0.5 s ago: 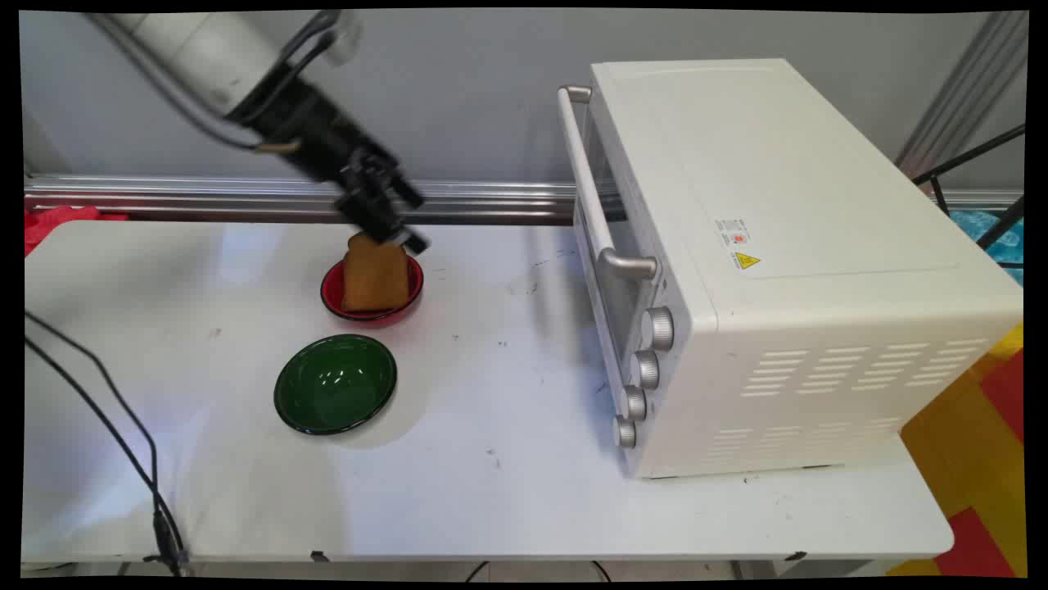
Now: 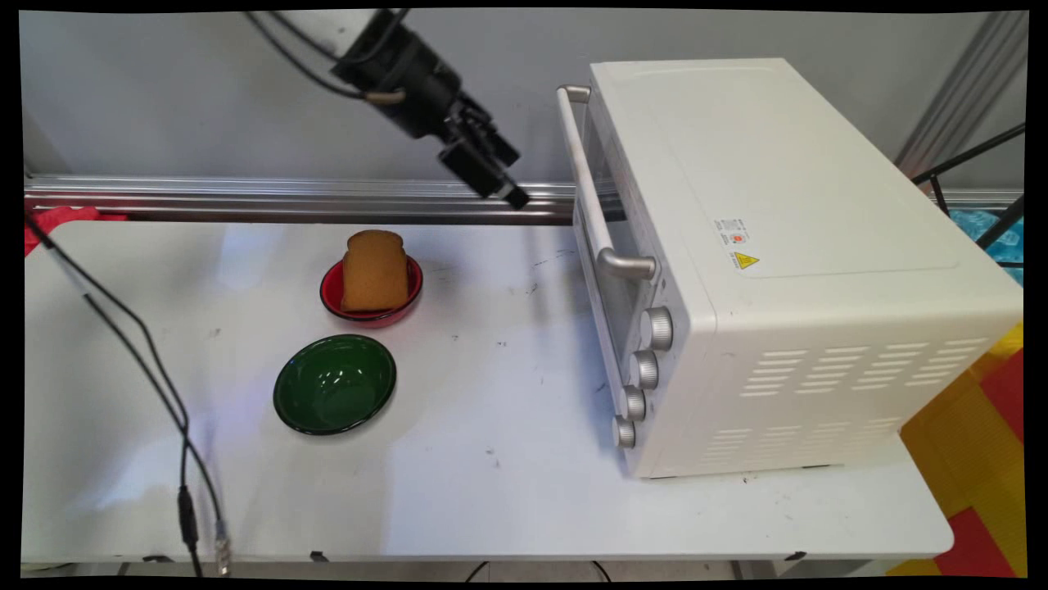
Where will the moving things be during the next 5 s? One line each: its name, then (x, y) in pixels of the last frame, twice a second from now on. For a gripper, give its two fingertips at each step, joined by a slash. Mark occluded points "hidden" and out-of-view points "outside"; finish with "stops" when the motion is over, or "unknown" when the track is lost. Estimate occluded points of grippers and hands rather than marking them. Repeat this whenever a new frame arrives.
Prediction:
toaster oven door: (608, 241) (608, 241) (608, 241) (608, 241) (608, 241) (608, 241) (607, 241) (600, 241) (582, 243) (560, 250) (540, 258)
robot gripper: (524, 203)/(516, 159) (557, 185)/(548, 144) (590, 166)/(580, 128) (595, 159)/(588, 141) (600, 156)/(597, 147) (606, 168)/(603, 159) (607, 175)/(603, 166) (595, 181)/(591, 173) (564, 197)/(561, 189) (530, 224)/(527, 215) (500, 248)/(498, 238)

